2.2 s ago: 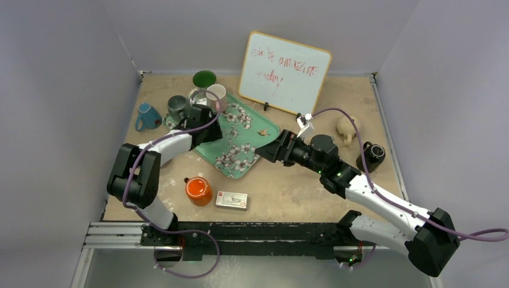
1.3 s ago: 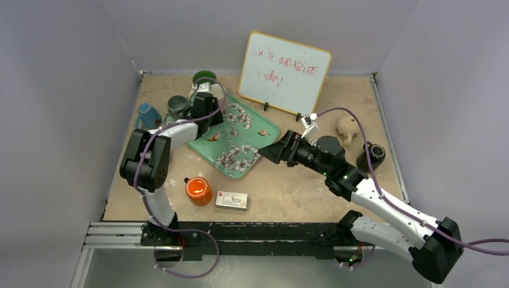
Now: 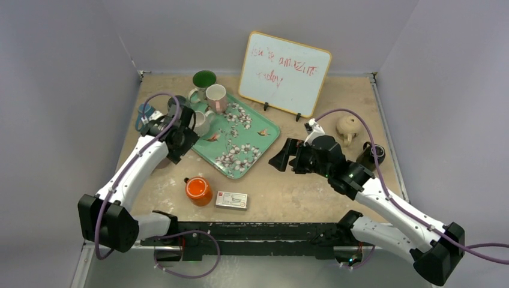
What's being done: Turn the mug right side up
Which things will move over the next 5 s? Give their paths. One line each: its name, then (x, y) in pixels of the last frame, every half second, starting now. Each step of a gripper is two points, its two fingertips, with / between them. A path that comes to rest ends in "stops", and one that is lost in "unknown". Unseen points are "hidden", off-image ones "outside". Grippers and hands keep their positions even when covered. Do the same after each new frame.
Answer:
orange mug: (199, 191) (199, 191) (201, 192) (203, 195) (203, 196) (203, 192) (199, 183) (208, 176) (222, 170) (236, 164) (238, 164)
robot's left gripper: (180, 156)/(192, 143) (171, 185)/(180, 173) (184, 188)/(190, 177) (189, 190)/(195, 180) (190, 192)/(194, 185) (190, 188)/(192, 186) (186, 175)/(187, 173) (204, 154)/(206, 153) (227, 147)/(228, 146) (232, 148)/(233, 148) (233, 146)/(233, 147)
robot's right gripper: (270, 161)/(289, 162) (271, 163)/(289, 164) (272, 164)/(290, 165) (272, 165)/(290, 166) (272, 165)/(291, 166) (273, 165)/(290, 165) (270, 163)/(287, 163) (258, 155)/(273, 153) (246, 144)/(251, 141) (243, 143)/(245, 139) (238, 143)/(239, 141)

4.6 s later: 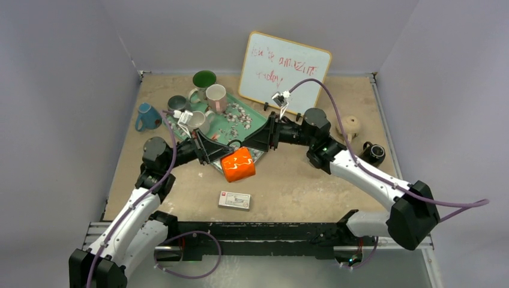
orange mug: (238, 164) (239, 164) (239, 163) (241, 162) (242, 162) (250, 148) (249, 137) (244, 128) (241, 123) stops
robot's left gripper: (232, 148)/(233, 148) (233, 146)/(233, 147) (233, 149)/(234, 150) (232, 150)/(233, 151) (215, 146)/(229, 150) (195, 151)/(216, 155) (191, 153)/(212, 157) (187, 153)/(209, 157) stops
robot's right gripper: (242, 142)/(244, 139) (238, 144)/(239, 142) (234, 150)/(235, 148) (234, 152)/(234, 152) (238, 146)/(240, 146) (252, 134)/(255, 134) (247, 124)/(249, 123) (241, 114)/(243, 114) (236, 105)/(240, 104) (231, 102)/(243, 99) (237, 102)/(253, 96)

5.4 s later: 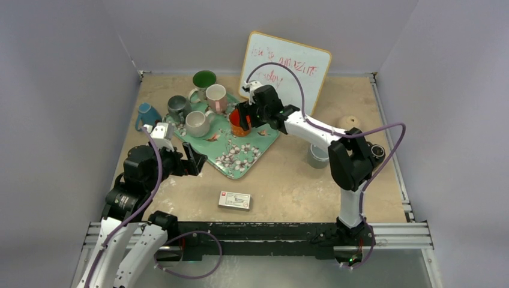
orange mug: (240, 123) (239, 120) (235, 114) stops
mauve mug: hidden hidden hidden hidden hidden (157, 154) (157, 154) (157, 154) (159, 154) (161, 160) (165, 169)
robot's left gripper: (184, 153)/(206, 156) (184, 153)/(206, 156) (184, 153)/(206, 156) (182, 154)/(205, 155) (178, 157)/(201, 148) (162, 150)/(170, 129) (139, 166)/(134, 150) (143, 172)/(136, 160) (149, 168)/(143, 158) (147, 165)/(146, 163) (153, 164)/(153, 162)
robot's right gripper: (240, 125)/(254, 118) (239, 131)/(251, 126) (236, 122)/(248, 117) (237, 118)/(250, 114) (243, 124)/(263, 116) (256, 139)/(276, 129) (260, 145)/(279, 135) (260, 143)/(279, 133) (257, 144)/(276, 134) (260, 144)/(280, 135) (261, 143)/(282, 135)

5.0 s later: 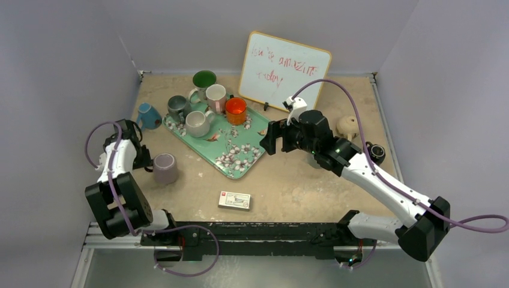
mauve mug: (165, 169) (168, 168) (171, 165) (177, 151) (184, 137) (208, 129) (227, 128) (238, 125) (240, 126) (238, 127) (246, 124)
robot's left gripper: (150, 165)/(150, 163) (161, 155)/(161, 153) (169, 150)/(169, 148) (175, 135)/(176, 133) (188, 123)/(189, 123) (218, 129)/(219, 130) (242, 134)/(243, 136) (254, 138)/(254, 140) (255, 141)/(256, 143) (253, 142)/(254, 144) (241, 124)/(258, 145)
robot's right gripper: (261, 142)/(282, 135) (263, 144)/(284, 137) (263, 145)/(283, 138) (256, 145)/(274, 141) (252, 147)/(268, 143) (247, 140)/(261, 137) (247, 124)/(258, 123) (248, 132)/(258, 132) (247, 135)/(253, 136) (247, 138)/(249, 138) (251, 133)/(253, 133)

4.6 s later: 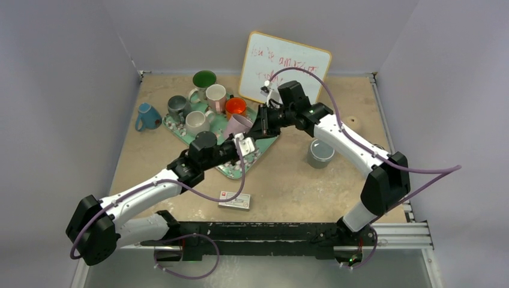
mauve mug: (238, 127) (247, 123) (254, 120) stops
robot's left gripper: (253, 141)/(254, 144) (238, 124)/(256, 144) (200, 123)/(224, 130) (186, 127)/(212, 132) (173, 129)/(201, 133) (174, 128)/(201, 133) (175, 128)/(202, 133) (175, 129)/(202, 133) (174, 130)/(201, 134) (168, 131)/(195, 131) (155, 134)/(173, 120)
robot's right gripper: (247, 138)/(249, 138) (252, 133)/(254, 133) (262, 130)/(264, 129) (265, 128)/(267, 127) (263, 135)/(265, 133) (259, 131)/(263, 128) (260, 124)/(267, 118) (260, 126)/(269, 120) (261, 130)/(269, 125) (262, 127)/(271, 122) (267, 134)/(282, 126)

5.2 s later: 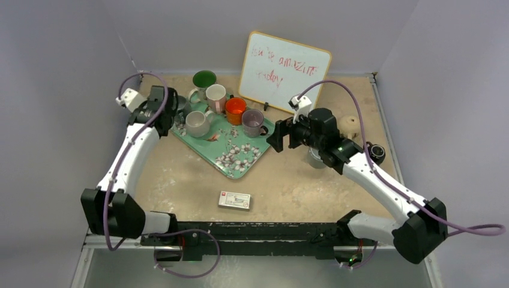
blue mug: hidden hidden (148, 117) (148, 116) (149, 114) (150, 120) (151, 132) (154, 140) (154, 139) (158, 140) (161, 141)
robot's left gripper: (150, 134)/(162, 117) (139, 138)/(137, 123) (138, 128)/(134, 114) (140, 127)/(135, 114) (138, 120)/(136, 116) (135, 120)/(134, 118) (135, 124)/(134, 123) (137, 139)/(136, 133) (141, 148)/(142, 141) (148, 154)/(149, 147) (148, 154)/(150, 145)

